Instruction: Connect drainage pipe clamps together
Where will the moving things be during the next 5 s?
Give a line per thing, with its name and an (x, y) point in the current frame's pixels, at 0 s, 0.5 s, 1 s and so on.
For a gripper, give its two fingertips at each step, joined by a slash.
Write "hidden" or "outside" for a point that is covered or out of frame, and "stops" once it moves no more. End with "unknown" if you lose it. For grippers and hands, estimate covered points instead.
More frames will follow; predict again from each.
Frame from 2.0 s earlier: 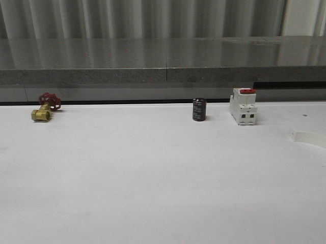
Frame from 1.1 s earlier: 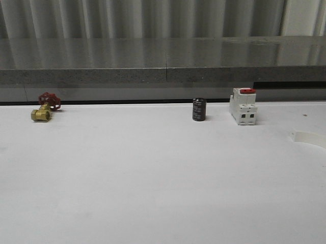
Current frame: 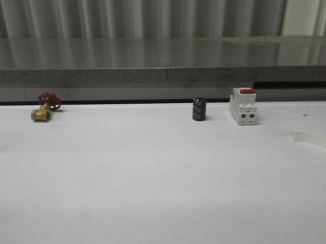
white half-ring pipe clamp: hidden hidden hidden hidden hidden hidden (111, 133) (114, 151) (115, 154) stops
robot's left gripper: outside outside outside outside outside (22, 108)/(32, 107) (90, 135)/(99, 134) (86, 145)/(102, 142) (81, 118)/(95, 116) (20, 52)/(20, 52) outside

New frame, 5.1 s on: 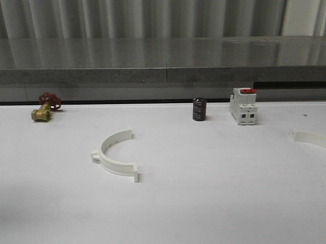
white half-ring pipe clamp: (322, 149) (322, 149) (322, 149) (322, 149) (322, 149) (322, 149) (322, 149) (318, 142) (278, 117) (214, 122) (179, 142)
robot's right gripper: outside outside outside outside outside outside outside outside (292, 113)/(304, 113) (229, 121)/(240, 120) (190, 140)/(201, 139)

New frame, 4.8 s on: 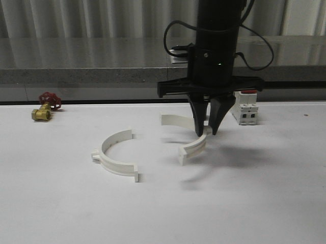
white half-ring pipe clamp: (186, 138) (168, 148) (159, 151) (155, 150) stops
robot's right gripper: (201, 134)/(212, 133) (179, 144)/(190, 143) (170, 149)/(181, 149) (166, 148)/(177, 148) (158, 137)/(181, 138) (190, 93)/(190, 93) (213, 67)/(213, 67) (290, 74)/(290, 74) outside outside outside

